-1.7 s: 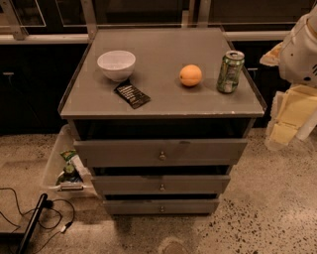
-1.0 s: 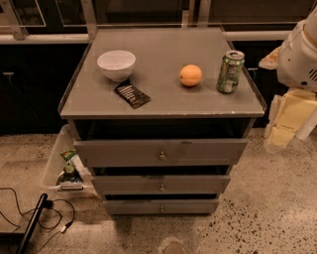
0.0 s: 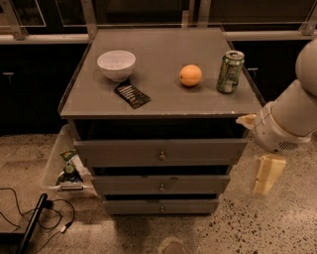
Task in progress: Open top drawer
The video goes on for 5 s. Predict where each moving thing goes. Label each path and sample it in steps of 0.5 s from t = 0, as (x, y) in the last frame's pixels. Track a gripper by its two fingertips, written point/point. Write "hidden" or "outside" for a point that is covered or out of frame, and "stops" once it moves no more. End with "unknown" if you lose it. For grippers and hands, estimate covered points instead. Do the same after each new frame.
robot gripper with yellow fingers: (237, 121)/(259, 194) (230, 126)/(255, 198) (223, 129)/(248, 198) (216, 130)/(239, 194) (209, 129)/(229, 188) (204, 126)/(223, 183) (202, 126)/(219, 181) (200, 127)/(216, 182) (199, 132)/(211, 177) (199, 137)/(206, 168) (199, 141)/(201, 159)

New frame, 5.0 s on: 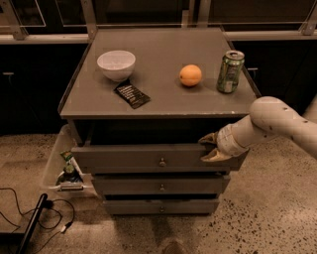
gray drawer with metal knob: (160, 151) (160, 151) (160, 151) (161, 152) (161, 154) (161, 157) (160, 162) stops
robot gripper with yellow fingers: (199, 141)/(201, 159) (198, 142)/(201, 160) (198, 142)/(201, 160) (199, 144)/(203, 166) (206, 147)/(211, 180) (213, 153)/(216, 183) (216, 164)/(218, 180) (217, 169)/(219, 180) (215, 167)/(219, 186) (212, 160)/(223, 199) (212, 149)/(228, 208)

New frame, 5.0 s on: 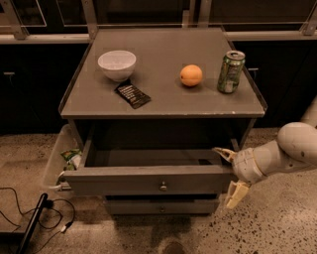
gray drawer with metal knob: (160, 163) (160, 163) (160, 165) (160, 167) (160, 169) (160, 169) (159, 171) (159, 174) (158, 177) (158, 179) (158, 180)
robot gripper with yellow fingers: (212, 149)/(228, 208) (210, 158)/(217, 197) (211, 165)/(214, 192) (214, 171)/(216, 191) (214, 173)/(218, 194) (214, 173)/(220, 200) (218, 172)/(227, 211) (222, 176)/(232, 218) (224, 185)/(230, 215) (226, 190)/(230, 214) (226, 187)/(241, 227)

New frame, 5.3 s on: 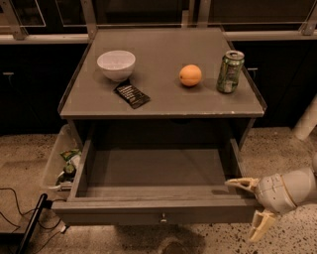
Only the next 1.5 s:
robot gripper with yellow fingers: (225, 183)/(252, 241) (228, 170)/(253, 237) (228, 153)/(256, 228) (227, 140)/(258, 220)

